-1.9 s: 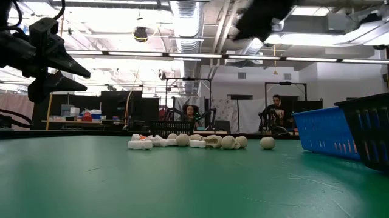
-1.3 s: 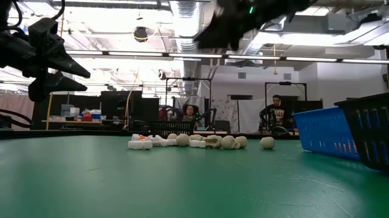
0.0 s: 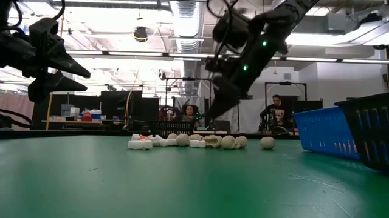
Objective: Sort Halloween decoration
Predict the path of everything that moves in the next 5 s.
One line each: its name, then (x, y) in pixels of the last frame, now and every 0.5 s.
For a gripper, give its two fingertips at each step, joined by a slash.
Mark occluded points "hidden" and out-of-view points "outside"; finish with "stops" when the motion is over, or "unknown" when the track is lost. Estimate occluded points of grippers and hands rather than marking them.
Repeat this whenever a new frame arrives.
orange toy bone: hidden hidden hidden hidden hidden hidden (230, 105) (268, 54) (328, 58) hidden hidden
robot's right gripper: (207, 118)/(212, 117) (215, 129)/(218, 127) (220, 140)/(223, 137) (213, 140)/(217, 137) (212, 146)/(216, 144) (215, 145)/(216, 145) (225, 102)/(225, 102) (264, 50)/(264, 51) (340, 56)/(339, 57) (349, 65)/(349, 65) (357, 92)/(355, 93)

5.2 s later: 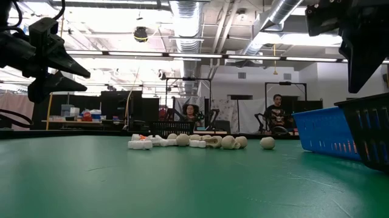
orange toy bone: (143, 138) (143, 138) (143, 138) (143, 138) (143, 138) (143, 138) (143, 138) (143, 138) (143, 138) hidden (216, 53)
robot's right gripper: (356, 89)/(354, 91) (339, 74)/(337, 80) (254, 52)/(255, 60) (222, 57)/(223, 64) (169, 85)/(173, 88) (132, 114)/(140, 112) (136, 128)/(146, 126) (137, 146)/(149, 144) (143, 145)/(146, 144) (147, 107)/(149, 107) (198, 51)/(199, 52)

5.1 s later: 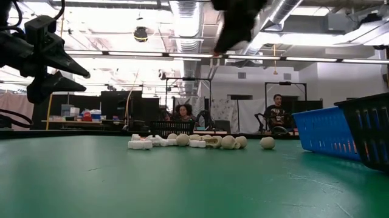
orange toy bone: (216, 53) (302, 45) (369, 49) (374, 74) (366, 75) (363, 74) (365, 73) hidden hidden hidden hidden
robot's right gripper: (217, 51)/(217, 52) (307, 41)/(307, 42) (377, 43)/(376, 45) (382, 70)/(381, 71) (374, 72)/(370, 74) (374, 72)/(366, 75) (370, 69)/(360, 74) outside (364, 69)/(354, 72) (340, 72)/(326, 74) (206, 65)/(210, 67)

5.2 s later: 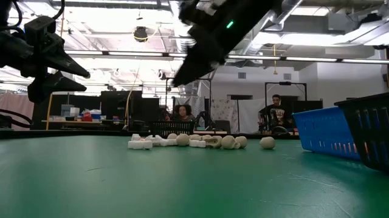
orange toy bone: (141, 141) (141, 141) hidden hidden (150, 109) (192, 77) (259, 69) (324, 75) (349, 106) (341, 147) (340, 147)
robot's right gripper: (174, 85)/(181, 84) (133, 127)/(141, 123) (146, 143)/(153, 141) (152, 142)/(153, 142) (151, 109)/(152, 109) (193, 66)/(193, 66) (266, 63)/(266, 63) (337, 69)/(337, 69) (369, 72)/(367, 74) (370, 71)/(365, 75) (329, 59)/(324, 64)

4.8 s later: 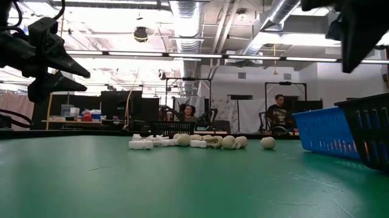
robot's right gripper: (354, 67)/(349, 71) (295, 46)/(291, 51) (231, 19)/(230, 22) (223, 18)/(222, 22) outside/(227, 2) (245, 2)/(243, 8) (251, 6)/(248, 13) (258, 10)/(255, 17) (254, 23)/(251, 29) stops

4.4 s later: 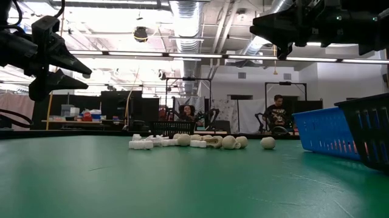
robot's left gripper: (88, 85)/(91, 73) (88, 86)/(91, 74) (88, 86)/(91, 74) (88, 85)/(89, 73) (93, 62)/(90, 47) (94, 64)/(92, 50) (95, 65)/(94, 53) (93, 73)/(93, 61) stops
robot's right gripper: (253, 22)/(251, 28) (253, 23)/(251, 29) (253, 23)/(250, 29) (254, 12)/(250, 20) (254, 8)/(250, 19) (254, 9)/(250, 20) (217, 36)/(216, 44) (186, 89)/(191, 92) (176, 107)/(182, 107) (170, 101)/(174, 101) (170, 100)/(174, 101)

